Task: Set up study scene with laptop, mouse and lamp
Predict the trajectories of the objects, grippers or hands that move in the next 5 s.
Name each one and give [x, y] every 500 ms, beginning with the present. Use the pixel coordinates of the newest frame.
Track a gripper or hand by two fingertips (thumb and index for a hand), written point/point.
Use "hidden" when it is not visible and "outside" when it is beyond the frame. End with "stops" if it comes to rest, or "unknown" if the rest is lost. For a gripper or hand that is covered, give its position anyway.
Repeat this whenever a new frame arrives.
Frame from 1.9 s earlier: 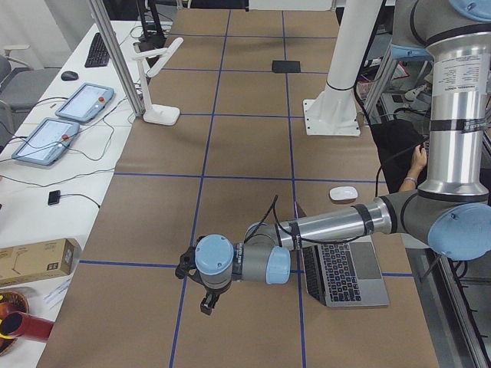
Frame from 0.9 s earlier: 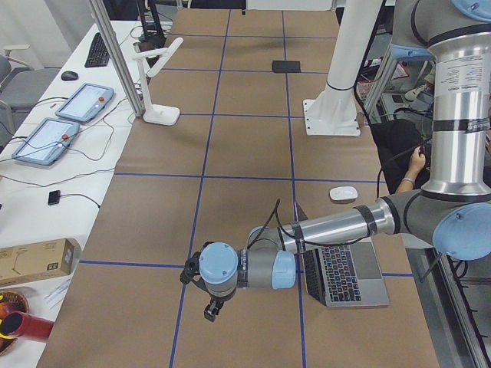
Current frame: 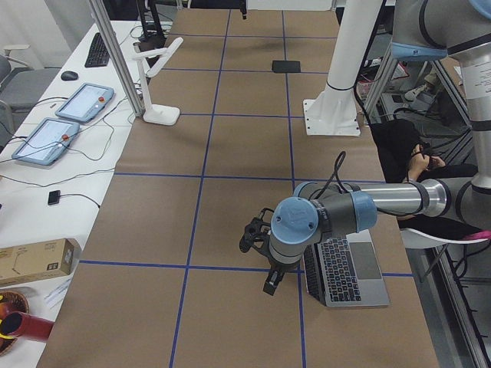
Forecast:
human hand on the left: [427, 156]/[418, 145] [426, 155]/[418, 143] [424, 153]/[415, 141] [425, 153]/[416, 141] [425, 153]/[417, 141] [425, 153]/[417, 141] [425, 151]/[416, 140] [422, 152]/[414, 141] [414, 158]/[407, 150] [410, 162]/[403, 155] [410, 162]/[403, 155]
robot's left gripper: [272, 286]/[286, 258] [278, 272]/[296, 250] [286, 264]/[305, 243] [286, 255]/[306, 235] [274, 250]/[295, 232] [273, 245]/[295, 229] [275, 238]/[297, 224] [279, 233]/[301, 222] [287, 232]/[307, 223] [297, 233]/[311, 226] [301, 230]/[306, 228]

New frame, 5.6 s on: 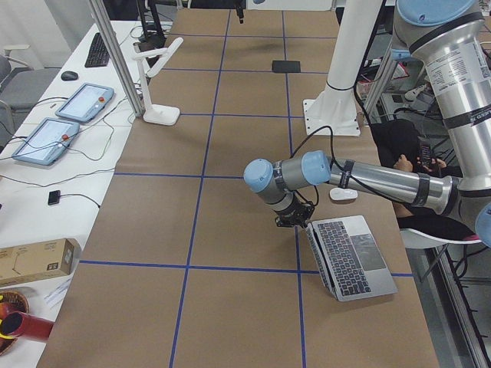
gray laptop: [348, 258] [345, 254] [342, 250] [317, 243] [288, 235] [258, 222] [229, 201] [223, 184] [217, 167] [216, 163] [215, 159]
robot's left gripper: [304, 226]/[305, 225] [306, 221]/[307, 220] [300, 220]/[301, 220] [285, 216]/[286, 215] [256, 207]/[257, 207] [223, 184]/[224, 183] [199, 160]/[200, 160] [194, 140]/[195, 140] [196, 126]/[198, 126] [198, 115]/[199, 115] [194, 122]/[195, 122]

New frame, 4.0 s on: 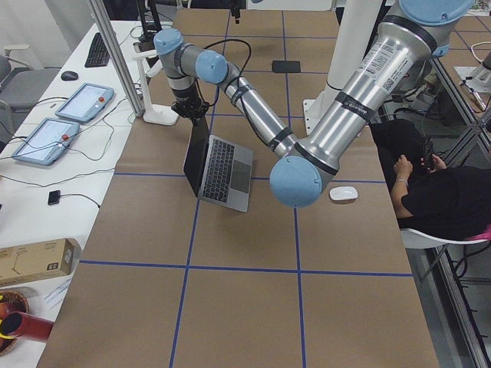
gray laptop: [217, 166] [216, 163] [215, 159] [215, 157] [215, 155] [216, 152] [216, 150] [217, 147] [212, 144] [209, 143] [207, 145]
human hand on the left: [410, 162]/[403, 155] [410, 162]/[403, 155] [410, 162]/[403, 155] [410, 162]/[403, 155] [410, 162]/[403, 155] [415, 159]/[408, 150] [422, 156]/[415, 144] [430, 153]/[422, 138] stops
robot's left gripper: [196, 125]/[197, 125] [198, 114]/[200, 114] [193, 122]/[194, 122] [191, 120]/[192, 120] [194, 116]/[195, 116] [199, 117]/[200, 117] [199, 116]/[200, 116] [199, 108]/[200, 108] [193, 105]/[194, 105] stops

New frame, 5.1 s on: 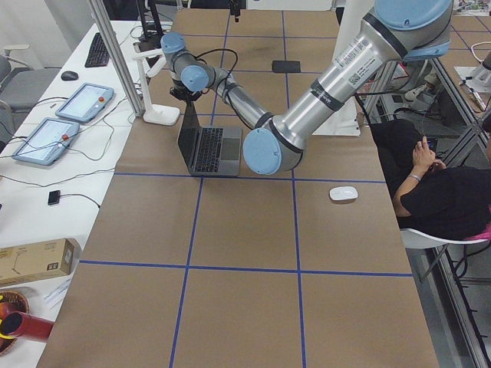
robot's left gripper: [190, 106]/[192, 106] [187, 104]/[194, 104] [181, 114]/[196, 114] [189, 138]/[206, 133] [213, 159]/[231, 147] [215, 168]/[235, 154] [215, 169]/[235, 156] [218, 174]/[237, 160] [219, 178]/[239, 165] stops
robot's right gripper: [238, 22]/[234, 16] [238, 22]/[234, 15] [240, 27]/[235, 21] [252, 43]/[248, 38] [269, 46]/[267, 41] [277, 48]/[276, 44] [280, 55]/[279, 51] [285, 61]/[283, 57] stops

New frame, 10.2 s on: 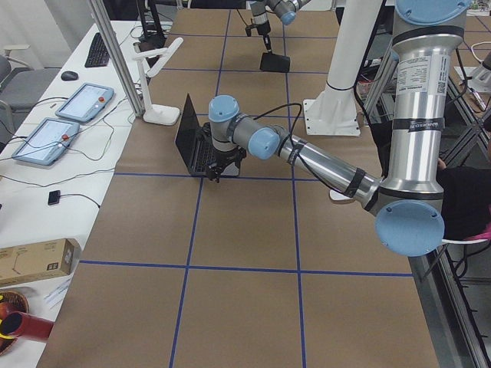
black mouse pad: [275, 63] [257, 59] [245, 63] [236, 71] [227, 79] [221, 82] [218, 86] [220, 96] [222, 105] stops
robot's left gripper: [218, 181]/[237, 168] [225, 185]/[236, 167] [259, 192]/[259, 172] [289, 198]/[287, 179] [310, 194]/[306, 178] [314, 194]/[310, 178] [316, 195]/[313, 178] [317, 194]/[314, 178] [321, 195]/[319, 179] [334, 194]/[332, 177] [336, 198]/[333, 181]
robot's right gripper: [273, 56]/[273, 55] [257, 50]/[257, 50] [243, 51]/[243, 51] [233, 63]/[232, 63] [223, 73]/[222, 72] [220, 75]/[220, 74] [223, 71]/[222, 70] [225, 71]/[222, 64] [226, 71]/[221, 61] [228, 70]/[222, 61] [230, 73]/[223, 64]

